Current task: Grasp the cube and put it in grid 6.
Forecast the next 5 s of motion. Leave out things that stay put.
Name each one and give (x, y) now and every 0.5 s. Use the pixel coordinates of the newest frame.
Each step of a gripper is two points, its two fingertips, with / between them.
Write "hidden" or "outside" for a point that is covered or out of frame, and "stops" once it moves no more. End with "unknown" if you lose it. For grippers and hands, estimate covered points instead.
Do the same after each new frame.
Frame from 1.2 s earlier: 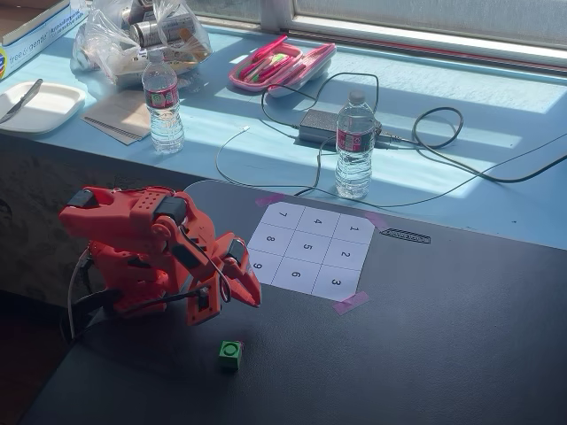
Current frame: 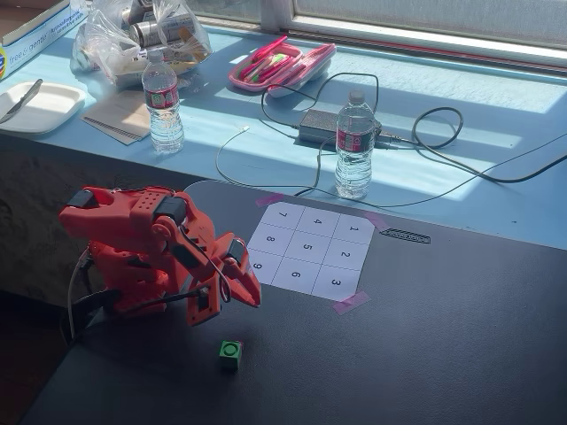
green cube: (230, 355) (230, 355) (230, 355) (230, 355) (230, 355) (230, 355) (230, 355) (230, 355) (227, 355) (237, 336) (269, 297)
gripper: (254, 308)/(254, 308) (254, 308)/(254, 308) (244, 312)/(244, 312) (232, 319)/(245, 321) (227, 336)/(250, 342) (217, 333)/(247, 343) (208, 343)/(238, 354) (206, 349)/(237, 362) (213, 356)/(224, 360) (226, 342)/(237, 345) (279, 279)/(291, 278)

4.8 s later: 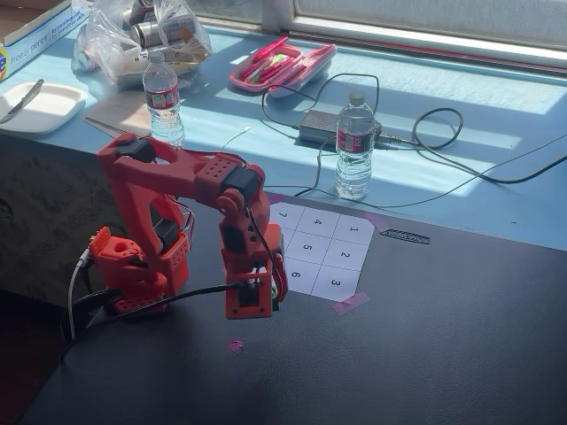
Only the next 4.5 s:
green cube: (269, 297) hidden (294, 264) (290, 267) stops
gripper: (260, 303)/(272, 304) (287, 263)/(298, 263) (287, 265)/(298, 265) (285, 266)/(298, 266) (284, 262)/(311, 260) (278, 278)/(279, 278) (262, 313)/(262, 313) (252, 324)/(253, 324) (254, 322)/(254, 322) (258, 313)/(258, 313)

